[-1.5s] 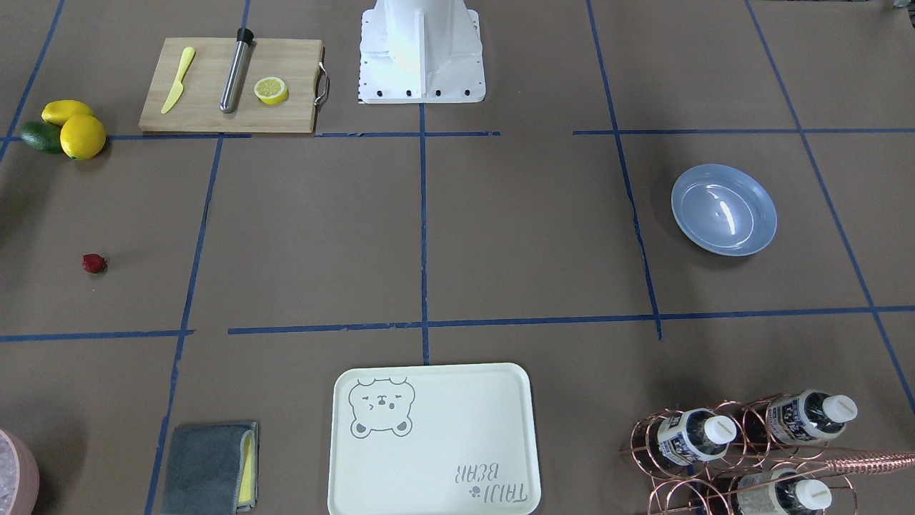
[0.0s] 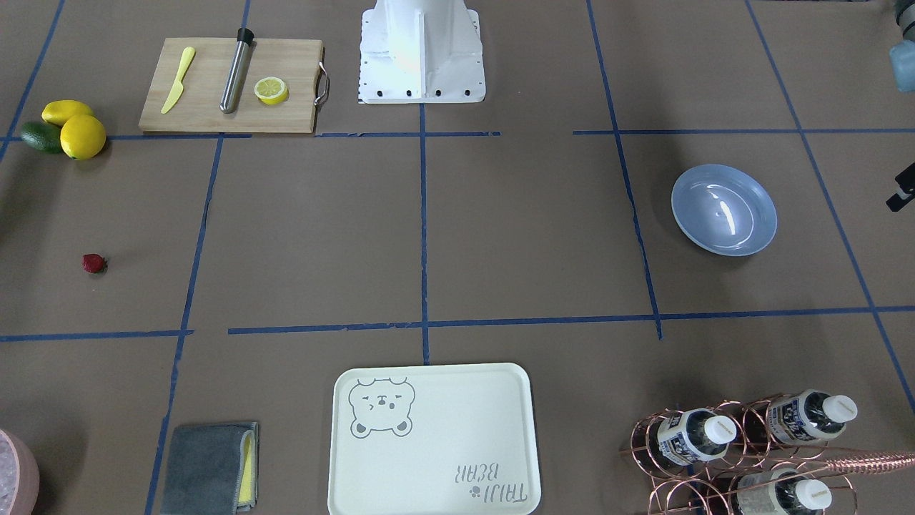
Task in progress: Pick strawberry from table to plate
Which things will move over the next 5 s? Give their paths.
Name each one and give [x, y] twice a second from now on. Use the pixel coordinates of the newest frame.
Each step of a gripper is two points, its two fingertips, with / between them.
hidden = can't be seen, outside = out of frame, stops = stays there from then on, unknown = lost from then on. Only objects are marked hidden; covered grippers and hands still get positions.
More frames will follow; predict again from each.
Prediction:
blue plate: [723, 209] [723, 209] [723, 209] [723, 209] [723, 209] [723, 209] [724, 210] [713, 211] [662, 213] [612, 216] [559, 217]
robot's left gripper: outside/[892, 207] [871, 206]/[831, 206] [825, 213]/[788, 215] [795, 213]/[762, 214] [782, 214]/[759, 214] [773, 214]/[760, 214] [770, 213]/[759, 213] [767, 208]/[764, 208] [757, 176]/[755, 176] [710, 191]/[708, 191] [591, 214]/[589, 214]

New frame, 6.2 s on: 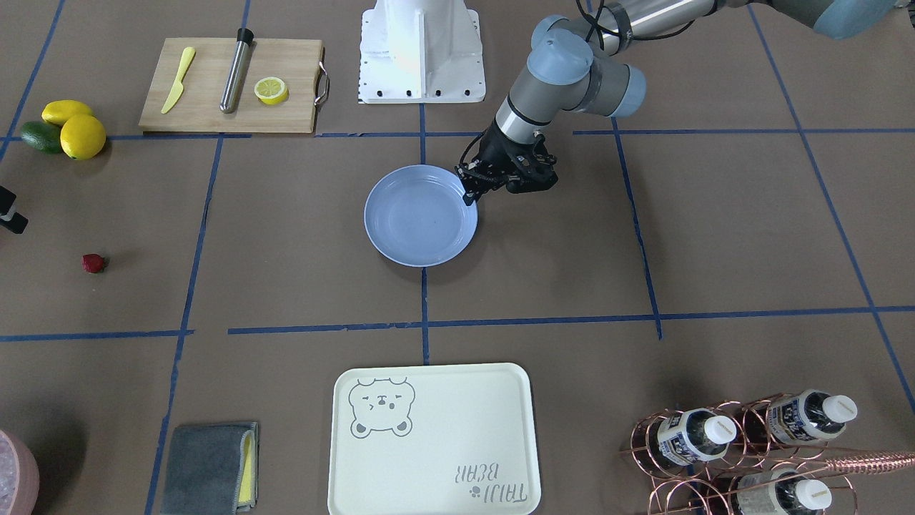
red strawberry: [93, 263] [93, 263] [93, 263] [93, 263] [93, 263] [93, 263] [93, 263] [93, 263] [143, 250] [197, 236] [279, 226]
robot's left gripper: [471, 201]/[469, 202] [494, 201]/[476, 203] [530, 196]/[487, 201] [557, 211]/[513, 216] [562, 213]/[518, 219] [563, 214]/[519, 220] [563, 214]/[519, 220] [563, 214]/[519, 220] [579, 218]/[534, 225] [639, 234]/[586, 238] [739, 248]/[678, 250]
robot's right gripper: [20, 228]/outside [33, 226]/outside [57, 228]/outside [99, 247]/[46, 250] [113, 262]/[61, 266] [113, 265]/[69, 268] [113, 263]/[73, 266] [103, 265]/[86, 266] [108, 257]/[89, 259] [200, 239]/[180, 242] [337, 218]/[319, 220]

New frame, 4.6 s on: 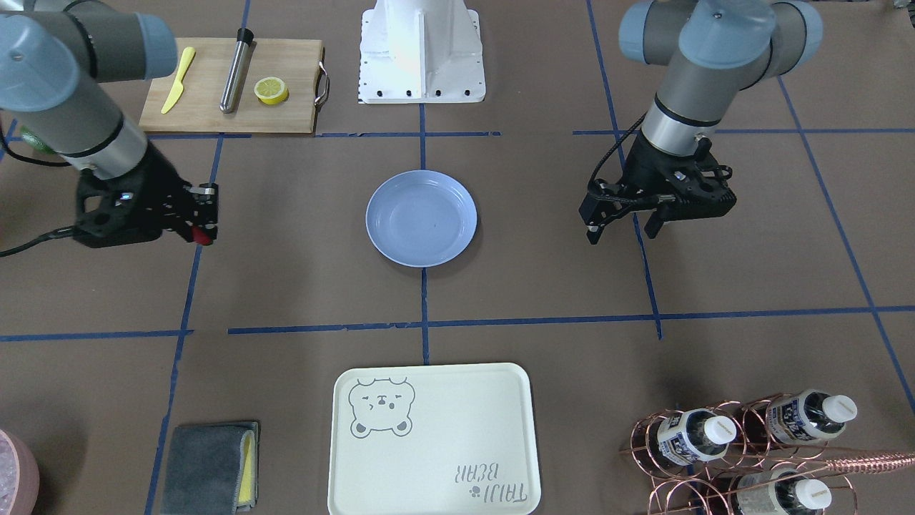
red strawberry: [203, 235] [289, 225] [374, 215] [412, 216] [421, 220] stops
robot's left gripper: [647, 235]/[594, 240] [753, 250]/[691, 251] [830, 252]/[763, 250] [841, 252]/[773, 250] [841, 253]/[774, 251] [840, 255]/[773, 253] [840, 255]/[773, 253] [864, 260]/[795, 257] outside/[891, 247] outside outside
robot's right gripper: [217, 236]/[197, 238] [349, 218]/[331, 220] [404, 215]/[387, 216] [424, 215]/[408, 217] [431, 223]/[415, 225] [432, 223]/[411, 225] [451, 214]/[402, 220] [396, 232]/[341, 239] [210, 270]/[144, 285] [2, 253]/outside outside

